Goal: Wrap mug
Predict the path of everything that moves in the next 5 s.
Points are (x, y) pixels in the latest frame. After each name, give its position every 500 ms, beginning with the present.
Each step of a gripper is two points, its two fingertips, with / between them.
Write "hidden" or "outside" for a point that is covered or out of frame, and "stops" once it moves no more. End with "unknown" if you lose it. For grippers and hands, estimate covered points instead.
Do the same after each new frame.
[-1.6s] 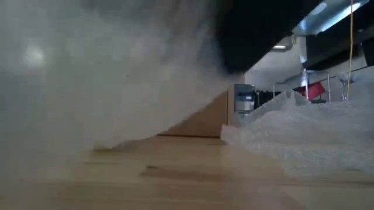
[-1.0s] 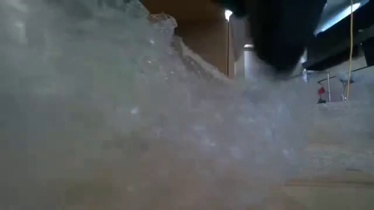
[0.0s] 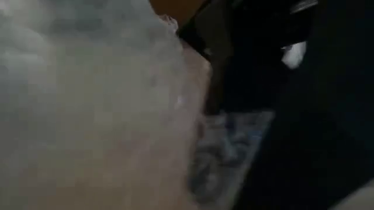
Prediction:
green mug: (102, 88) (102, 88) (102, 89) (102, 90) (102, 90) (78, 89) (58, 94) (54, 98) (53, 98) (50, 96) (50, 96)
bubble wrap sheet: (102, 105) (106, 83) (135, 72) (149, 73) (119, 78) (150, 79) (175, 80) (179, 81) (181, 82) (184, 85) (184, 85)
left gripper: (91, 44)/(73, 38) (89, 44)/(69, 40) (88, 45)/(67, 42) (88, 46)/(67, 42) (88, 46)/(67, 42) (78, 44)/(57, 39) outside outside outside outside outside
right gripper: (210, 209)/(196, 190) outside outside outside outside (108, 102)/(164, 96) (129, 106)/(164, 102) (144, 108)/(164, 106) (141, 102)/(162, 100) (126, 79)/(149, 76) outside

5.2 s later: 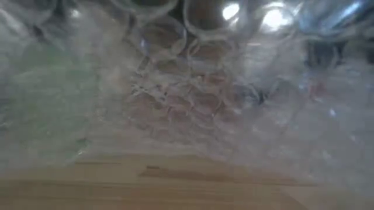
green mug: (50, 96) (50, 96) (50, 96) (46, 95) (43, 94) (41, 92) stops
right gripper: outside (96, 50)/(117, 41) (93, 52)/(114, 44) (93, 54)/(119, 49) (91, 51)/(120, 50) (85, 41)/(114, 44) (82, 38)/(114, 41) (88, 42)/(121, 46) (95, 46)/(127, 51) stops

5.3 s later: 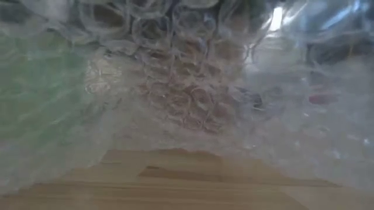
right gripper: (96, 44)/(129, 52) (93, 47)/(126, 52) (93, 47)/(126, 52) (94, 47)/(125, 52) (96, 47)/(123, 52) (96, 47)/(123, 52) (98, 49)/(125, 54) (108, 51)/(133, 55) outside outside outside

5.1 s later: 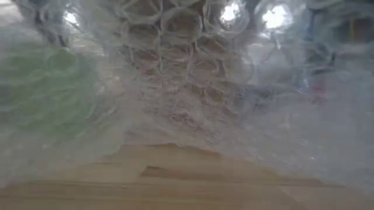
green mug: (46, 92) (47, 93) (48, 94) (48, 96) (49, 96) (49, 96) (49, 96) (49, 96) (51, 96) (58, 97) (87, 94)
bubble wrap sheet: (178, 82) (169, 80) (159, 79) (101, 75) (80, 78) (73, 83) (73, 87) (72, 88) (72, 91) (74, 92) (89, 86)
left gripper: (64, 47)/(56, 46) (67, 48)/(58, 46) (69, 49)/(60, 46) (70, 47)/(61, 46) outside outside (63, 33)/(53, 32) (51, 45)/(38, 43) (51, 50)/(37, 47) (72, 54)/(60, 49) (93, 58)/(85, 54)
right gripper: outside outside (202, 25)/(210, 35) (142, 37)/(167, 49) (106, 19)/(127, 27) (89, 24)/(108, 28) (84, 30)/(105, 29) (76, 16)/(103, 8) (65, 34)/(99, 23) (59, 82)/(101, 64) (93, 90)/(126, 65)

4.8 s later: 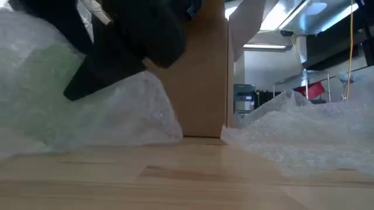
green mug: (64, 97) (121, 91) (130, 90) (112, 92) (106, 93) (105, 94) (105, 94) (105, 94) (106, 93) (112, 92) (118, 92)
bubble wrap sheet: (75, 90) (111, 80) (117, 79) (104, 83) (99, 85) (98, 87) (97, 88) (95, 87) (94, 85) (93, 83) (93, 81)
left gripper: (93, 58)/(85, 54) outside outside outside outside outside (87, 40)/(73, 36) (89, 40)/(76, 36) (93, 40)/(80, 36) (102, 38)/(89, 34) (111, 36)/(98, 32)
right gripper: (68, 96)/(111, 73) (132, 81)/(149, 54) (140, 67)/(153, 43) (115, 30)/(135, 32) (114, 10)/(133, 23) (128, 11)/(144, 17) (142, 12)/(154, 11) (153, 19)/(165, 18) (162, 30)/(176, 32) (140, 43)/(169, 44) (116, 54)/(161, 53)

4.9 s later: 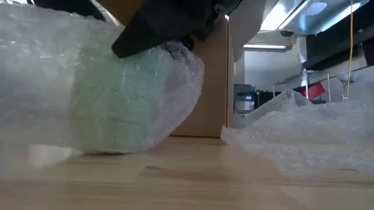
green mug: (118, 92) (118, 92) (120, 92) (125, 90) (133, 87) (140, 90) (148, 93) (151, 95) (146, 94) stops
bubble wrap sheet: (93, 82) (93, 80) (96, 79) (99, 81) (102, 84) (106, 82) (108, 80) (109, 79) (106, 79) (106, 80) (108, 82)
left gripper: (111, 36)/(98, 32) outside outside (88, 46)/(61, 48) (89, 40)/(51, 40) (91, 35)/(54, 34) (93, 28)/(54, 26) (84, 28)/(48, 28) (69, 39)/(44, 46) (86, 47)/(61, 56) (88, 52)/(61, 64)
right gripper: (116, 54)/(161, 52) (116, 57)/(161, 54) (114, 54)/(161, 51) (126, 41)/(168, 44) (146, 18)/(178, 33) (147, 18)/(179, 35) (157, 38)/(182, 50) (162, 49)/(182, 58) (157, 48)/(178, 57) (157, 46)/(177, 54) (161, 41)/(181, 47)

